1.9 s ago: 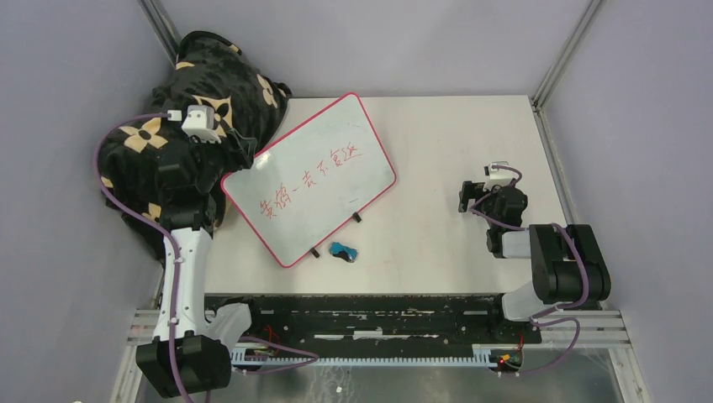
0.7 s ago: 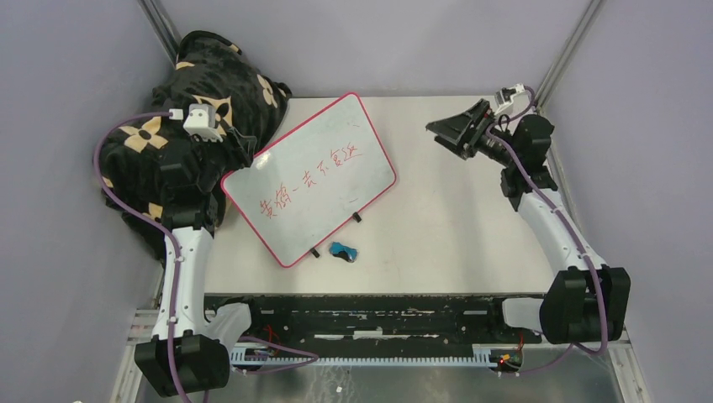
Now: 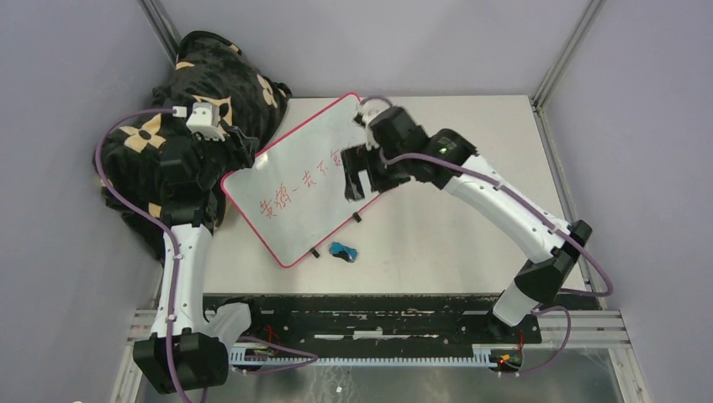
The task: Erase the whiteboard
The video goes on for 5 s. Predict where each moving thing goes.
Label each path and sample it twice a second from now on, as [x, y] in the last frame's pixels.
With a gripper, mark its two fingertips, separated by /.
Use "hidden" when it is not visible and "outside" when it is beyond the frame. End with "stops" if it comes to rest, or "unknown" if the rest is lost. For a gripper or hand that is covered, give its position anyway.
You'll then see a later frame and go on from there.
blue eraser: [343, 252] [343, 252] hidden hidden [343, 252] [343, 253] [343, 254] [352, 256] [353, 218] [342, 198] [343, 194]
robot's left gripper: [234, 137]/[256, 138] [240, 141]/[265, 145] [240, 139]/[264, 144] [236, 137]/[261, 141] [235, 136]/[260, 141] [235, 136]/[260, 141] [236, 136]/[260, 141] [234, 135]/[259, 139] [240, 144]/[264, 148] [234, 136]/[250, 144] [235, 170]/[247, 179]
robot's right gripper: [348, 193]/[377, 182] [372, 260]/[389, 242] [346, 260]/[356, 245] [340, 258]/[350, 245] [337, 255]/[346, 243] [339, 255]/[348, 243] [343, 257]/[349, 250] [348, 258]/[352, 254] [359, 224]/[363, 220] [346, 201]/[350, 198] [349, 197]/[353, 194]

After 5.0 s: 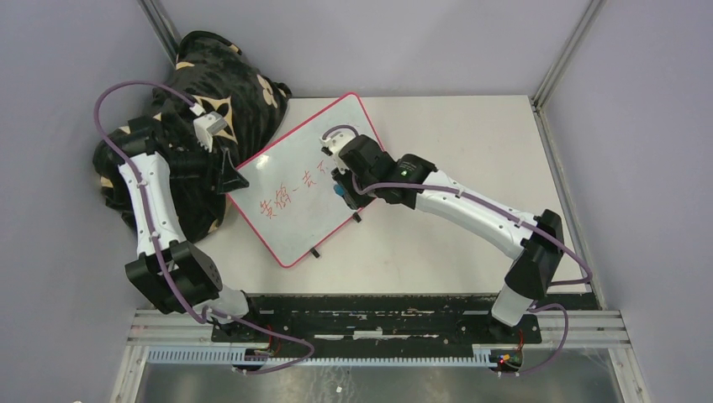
blue eraser: [343, 194] [352, 192] [358, 178] [363, 153] [363, 123] [332, 141] [288, 178] [324, 157] [358, 140] [334, 156] [295, 191]
robot's left gripper: [237, 173]/[248, 182] [243, 179]/[247, 182] [245, 181]/[246, 181] [245, 181]/[246, 182] [245, 181]/[246, 182] [245, 183]/[246, 184] stops
robot's right gripper: [349, 197]/[353, 193] [356, 198]/[360, 194] [363, 187]/[368, 184] [367, 159]/[371, 156] [367, 128]/[371, 127] [338, 144]/[342, 141] [289, 184]/[293, 181] [325, 162]/[329, 159] [362, 144]/[366, 142] [350, 150]/[354, 148] [289, 198]/[292, 195]

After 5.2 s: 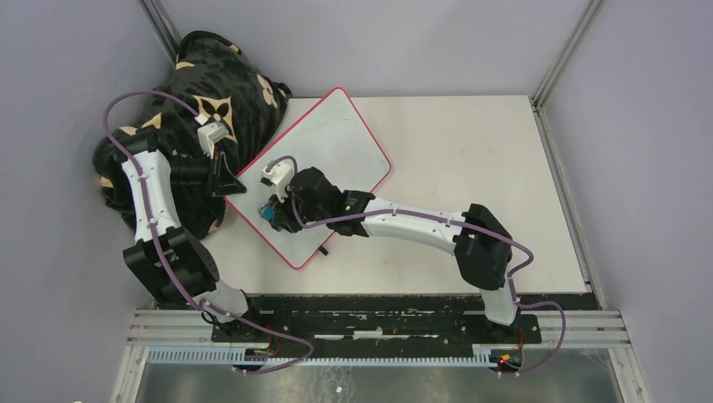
blue eraser: [271, 216] [303, 179] [314, 173] [280, 198] [278, 199] [301, 176] [293, 181] [256, 216] [276, 198] [296, 184] [274, 217]
robot's right gripper: [275, 218]/[278, 214] [310, 181]/[314, 178] [325, 173]/[328, 170] [281, 206]/[284, 202] [275, 210]/[278, 207] [314, 171]/[317, 168] [294, 184]/[297, 181] [259, 220]/[262, 216] [282, 197]/[285, 194] [306, 178]/[309, 175] [276, 227]/[279, 224]

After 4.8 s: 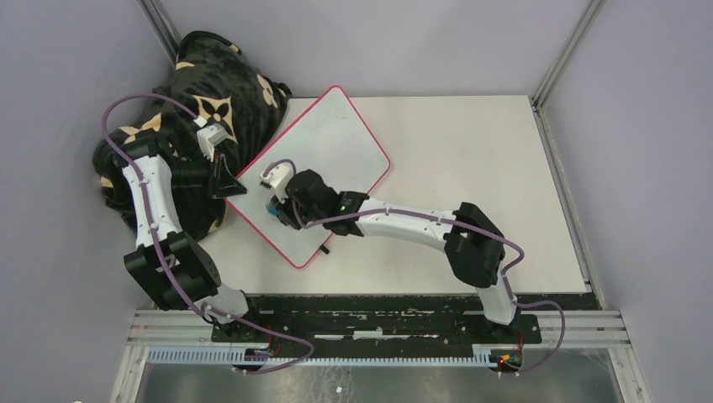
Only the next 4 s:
blue eraser: [276, 212] [276, 217] [317, 175] [384, 133] [424, 135] [450, 174] [450, 204] [438, 229] [436, 238]
robot's left gripper: [245, 189]/[246, 189] [245, 188]/[246, 189] [246, 187]/[247, 188] [246, 188]/[247, 189] [241, 185]/[249, 192] [233, 166]/[250, 175] [212, 130]/[237, 132] [239, 114]/[265, 118] [239, 112]/[266, 116]
robot's right gripper: [282, 214]/[285, 211] [278, 225]/[280, 222] [322, 174]/[325, 172] [382, 138]/[385, 136] [431, 140]/[435, 139] [455, 178]/[459, 177] [449, 206]/[454, 206] [433, 231]/[445, 231] [433, 220]/[455, 221]

